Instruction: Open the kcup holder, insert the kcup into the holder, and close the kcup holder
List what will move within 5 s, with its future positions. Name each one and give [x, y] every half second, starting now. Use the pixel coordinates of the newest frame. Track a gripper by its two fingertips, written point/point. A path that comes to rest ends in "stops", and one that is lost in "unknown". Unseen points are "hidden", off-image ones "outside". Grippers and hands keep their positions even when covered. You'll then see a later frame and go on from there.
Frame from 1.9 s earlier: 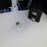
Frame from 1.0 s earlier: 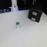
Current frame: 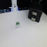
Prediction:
black k-cup holder drawer with beige handle: [36, 11] [36, 11] [36, 11] [36, 11] [36, 11] [36, 11] [36, 11] [36, 11] [36, 11] [36, 11] [35, 12]
robot gripper: [32, 2]/[39, 4] [32, 5]/[39, 7] [33, 9]/[40, 11] [33, 11]/[39, 14] [33, 11]/[39, 14] [33, 12]/[38, 14] [32, 12]/[38, 14] [32, 13]/[37, 15] [32, 14]/[37, 16] [32, 15]/[37, 16] [32, 15]/[36, 17]

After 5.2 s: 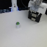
black k-cup holder drawer with beige handle: [35, 12] [35, 13] [35, 14] [35, 14] [35, 15] [34, 16] [34, 17] stops
robot gripper: [32, 16]/[36, 17] [31, 17]/[36, 19] [31, 18]/[36, 20] [31, 19]/[36, 21] [30, 20]/[36, 22] [30, 21]/[35, 24] [29, 22]/[35, 25] [28, 22]/[34, 26] [26, 22]/[33, 28] [24, 21]/[30, 28] [21, 21]/[25, 29]

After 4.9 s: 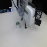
white k-cup with green lid: [18, 25] [18, 25] hidden hidden [18, 25] [18, 25] [18, 25] [18, 25] [18, 25] [18, 25] [20, 21]
robot gripper: [22, 20]/[26, 28] [19, 22]/[21, 30] [18, 23]/[18, 31] [18, 23]/[18, 31] [18, 19]/[20, 26] [18, 19]/[19, 26] [18, 20]/[19, 27] [17, 22]/[18, 29] [17, 23]/[18, 30] [18, 24]/[18, 28] [19, 20]/[20, 23]

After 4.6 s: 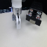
white k-cup with green lid: [18, 25] [20, 20] [23, 15] [26, 11] [29, 10] [31, 9] [32, 9] [33, 9] [35, 10] [35, 11] [34, 11]
robot gripper: [18, 24]/[18, 27] [20, 19]/[21, 22] [22, 14]/[24, 16] [24, 10]/[27, 13] [27, 10]/[30, 12] [29, 9]/[33, 11] [30, 10]/[33, 11] [31, 10]/[35, 11] [33, 10]/[37, 12] [33, 11]/[37, 12] [33, 12]/[36, 13]

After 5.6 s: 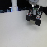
white k-cup with green lid: [35, 11] [34, 12] [35, 11] [35, 11] [35, 12] [34, 13] [34, 14] [34, 15] stops
robot gripper: [33, 11]/[37, 13] [33, 12]/[36, 13] [33, 12]/[37, 13] [33, 11]/[37, 13] [33, 12]/[37, 13] [33, 13]/[36, 14] [32, 13]/[36, 15] [32, 12]/[38, 14] [32, 11]/[39, 12] [30, 11]/[38, 13] [27, 13]/[35, 16]

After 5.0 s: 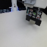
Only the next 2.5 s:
black k-cup holder drawer with beige handle: [34, 17] [34, 17] [34, 17] [34, 17] [35, 16] [35, 14]
robot gripper: [27, 13]/[35, 16] [26, 18]/[35, 21] [27, 21]/[35, 22] [28, 24]/[36, 24] [30, 24]/[37, 23] [33, 22]/[38, 21]

